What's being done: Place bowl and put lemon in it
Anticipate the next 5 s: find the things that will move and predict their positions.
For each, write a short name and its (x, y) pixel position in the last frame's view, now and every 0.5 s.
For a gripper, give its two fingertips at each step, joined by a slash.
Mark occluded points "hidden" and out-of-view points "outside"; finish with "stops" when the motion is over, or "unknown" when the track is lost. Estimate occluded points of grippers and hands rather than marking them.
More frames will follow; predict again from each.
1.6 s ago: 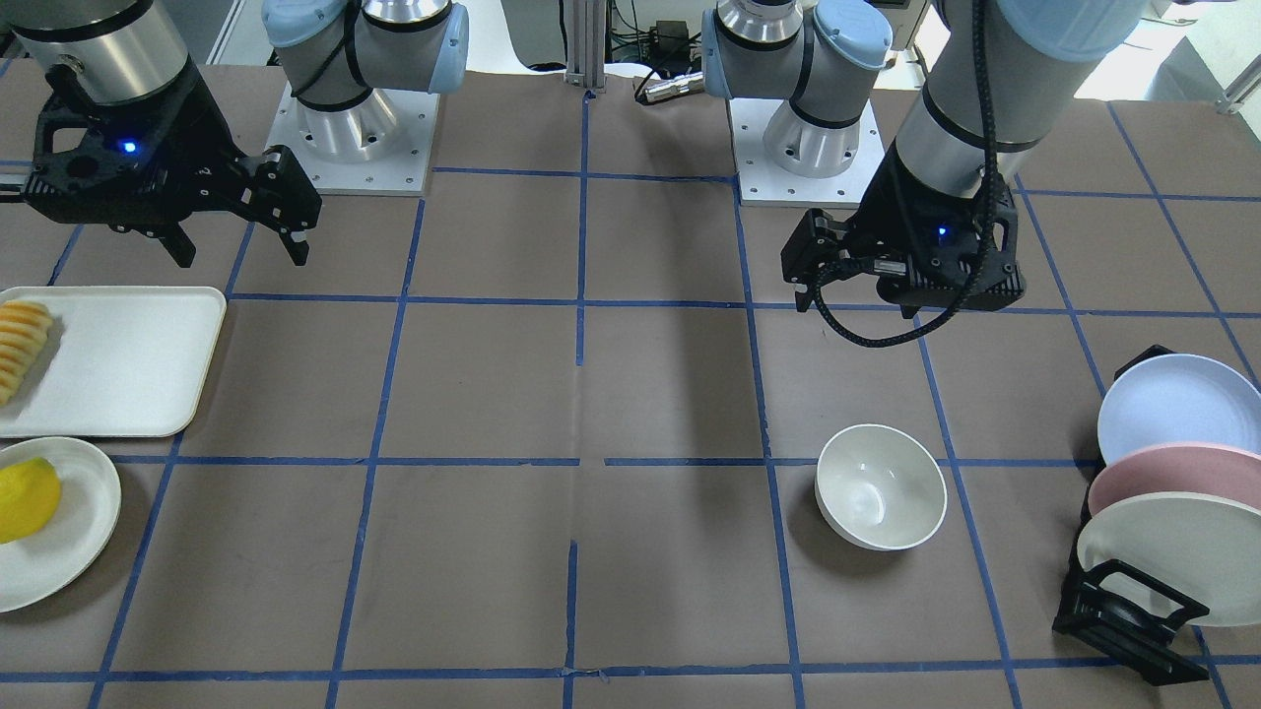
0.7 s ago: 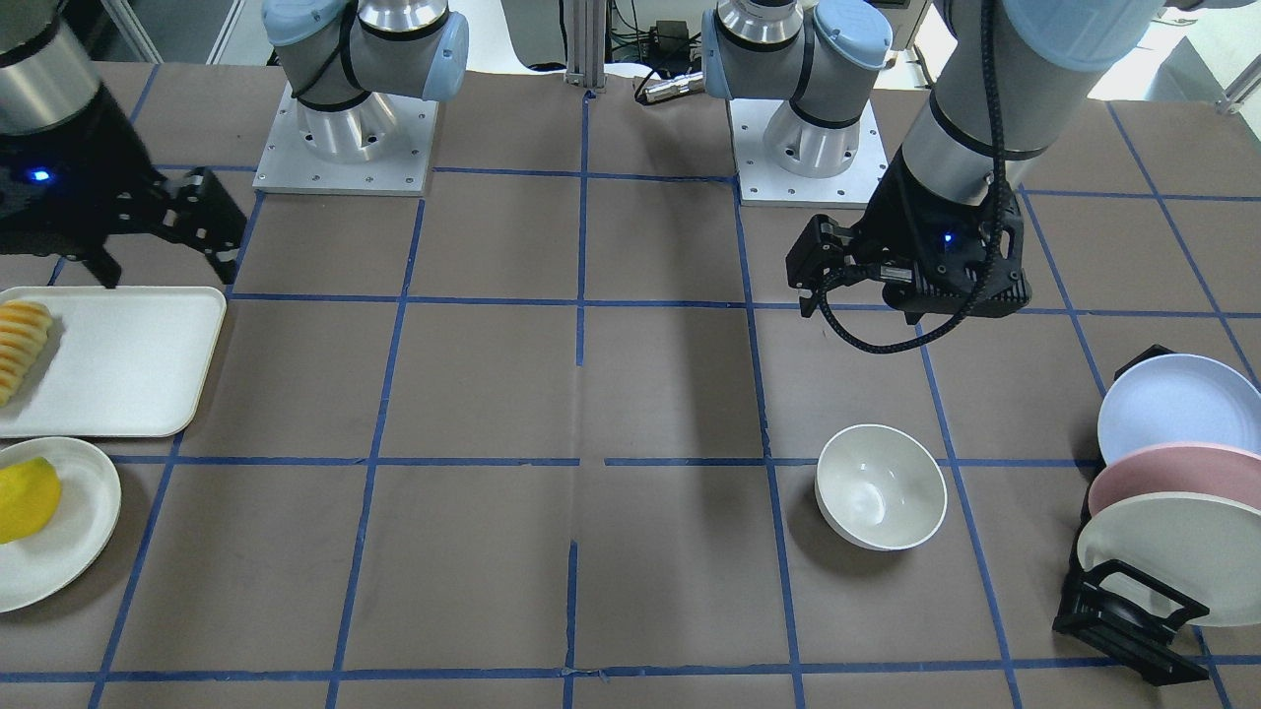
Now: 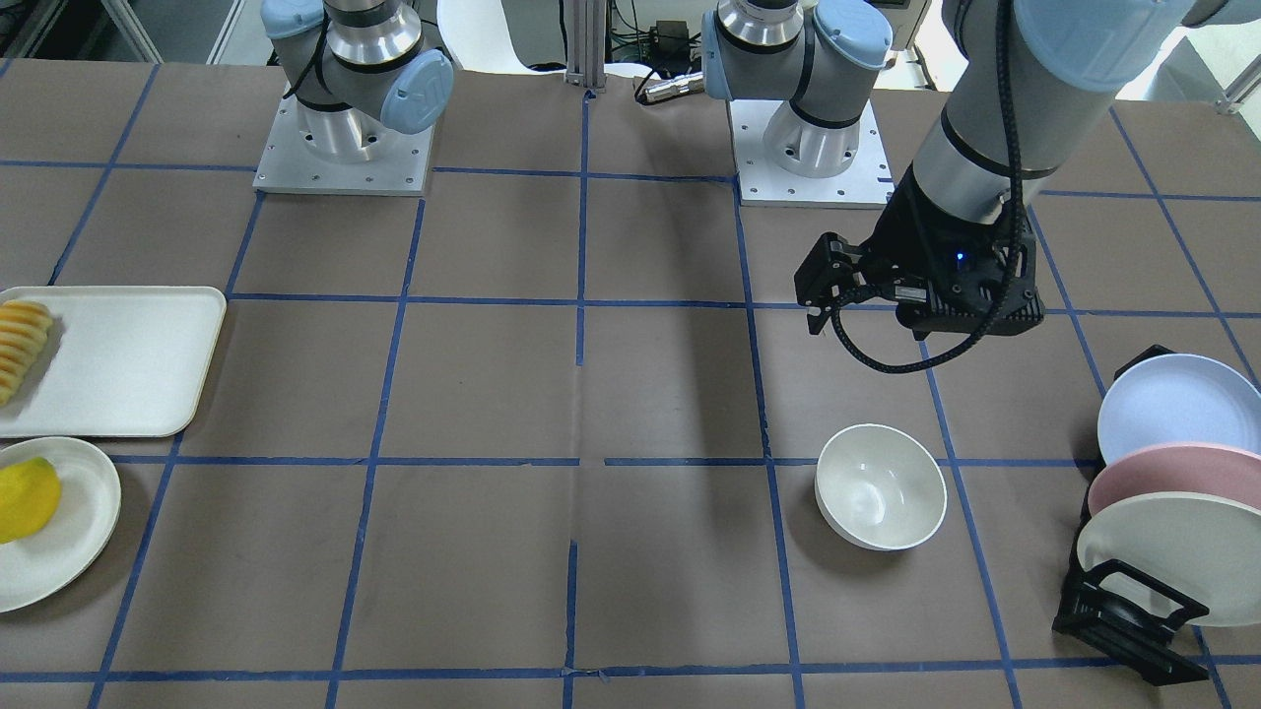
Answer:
white bowl: (881, 486) (881, 486) (881, 486) (881, 486) (881, 486) (881, 493) (881, 504) (772, 483) (661, 461) (577, 445) (576, 445)
yellow lemon: (22, 498) (22, 498) (22, 498) (19, 496) (11, 488) hidden hidden hidden hidden (264, 270) (336, 301)
robot's left gripper: (914, 346)/(820, 341) (989, 396)/(901, 401) (999, 446)/(921, 450) (988, 478)/(916, 481) (972, 487)/(903, 489) (949, 498)/(912, 499) (927, 508)/(927, 508) (813, 504)/(813, 504) (659, 459)/(659, 459) (636, 443)/(631, 443) (703, 456)/(631, 456)
robot's right gripper: outside outside (12, 484)/outside (44, 503)/outside (41, 501)/outside outside outside (41, 264)/outside (210, 265)/(149, 262) (339, 274)/(281, 268) (370, 294)/(314, 289)

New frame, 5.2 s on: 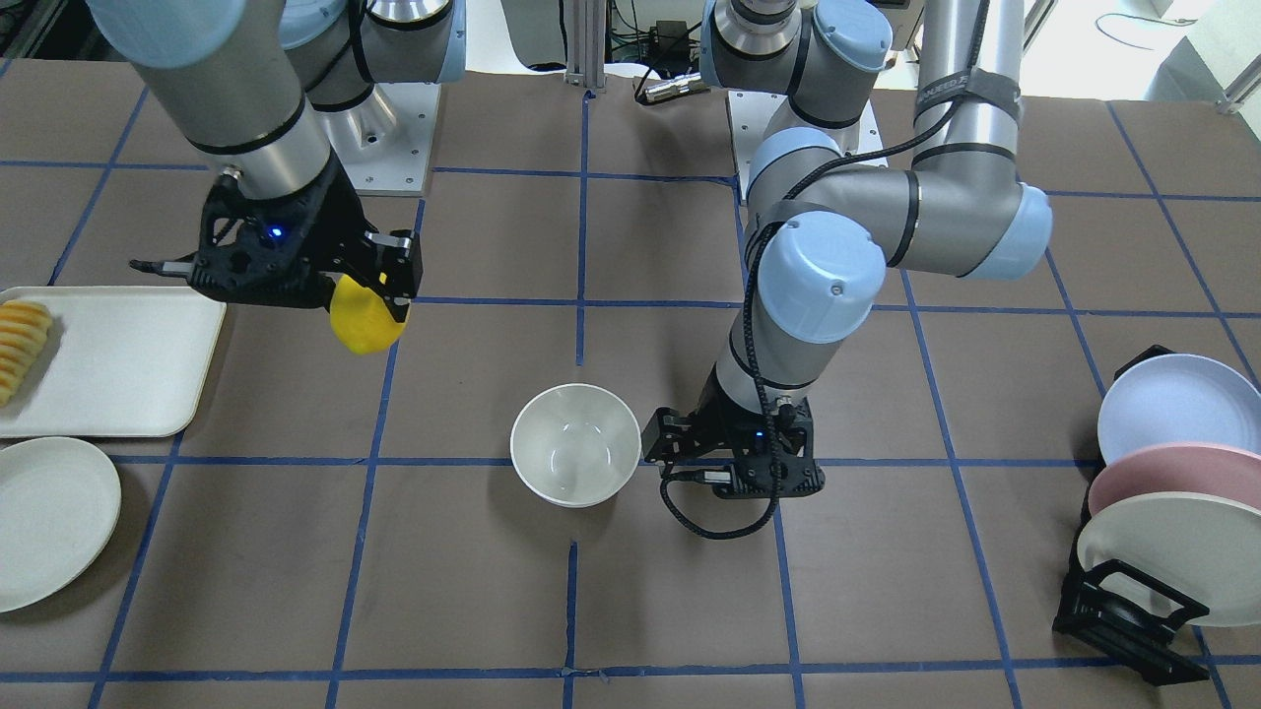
yellow lemon: (365, 313) (482, 391) (560, 443) (567, 450) (575, 456) stops
robot's left gripper: (744, 466)/(664, 468) (819, 432)/(733, 440) (859, 352)/(769, 363) (866, 301)/(776, 314) (864, 303)/(776, 316) (862, 301)/(774, 314) (869, 283)/(779, 295) (869, 274)/(777, 285) (865, 271)/(772, 270) (873, 275)/(779, 266) (894, 291)/(800, 284)
robot's right gripper: (404, 314)/(350, 310) (544, 398)/(493, 396) (589, 442)/(542, 442) (605, 448)/(560, 450) (609, 445)/(539, 450) (554, 384)/(468, 385) (411, 273)/(314, 270) (328, 236)/(224, 241) (321, 238)/(217, 244) (321, 238)/(217, 243) (331, 240)/(228, 246)

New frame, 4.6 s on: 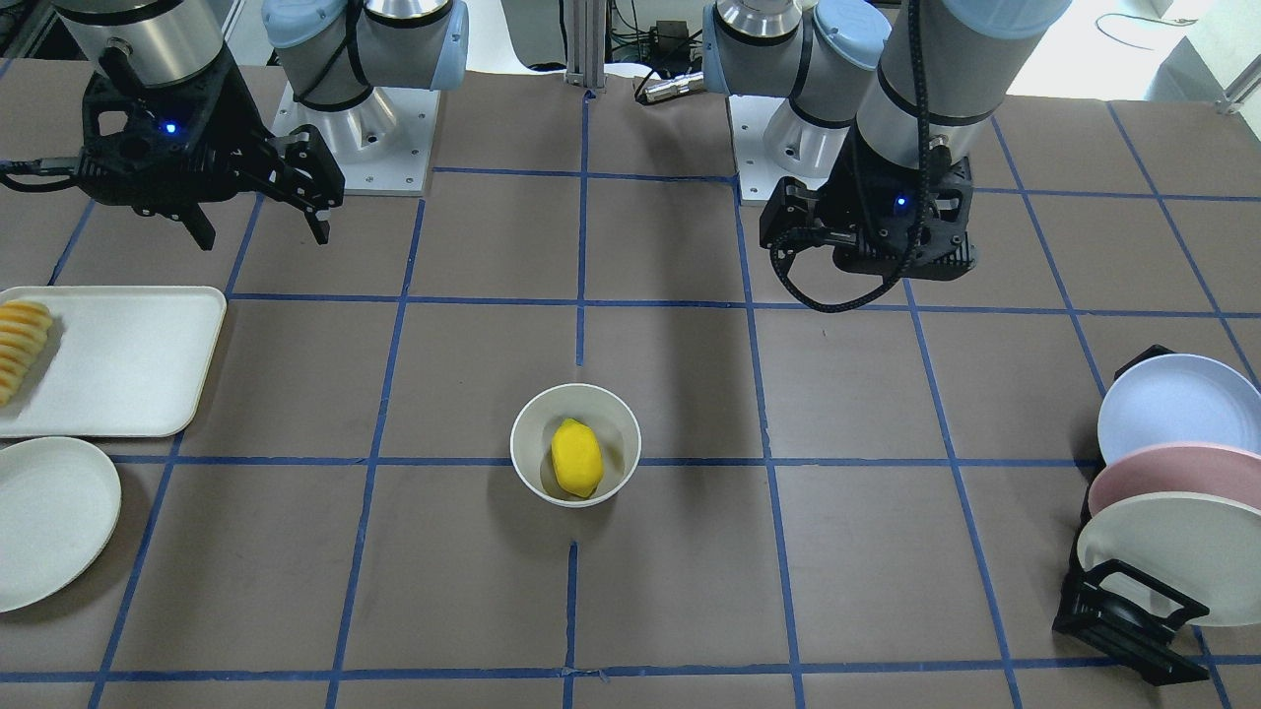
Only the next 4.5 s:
robot's left gripper: (879, 279)/(784, 271) (897, 291)/(803, 284) (908, 273)/(814, 268) (932, 267)/(837, 266) stops

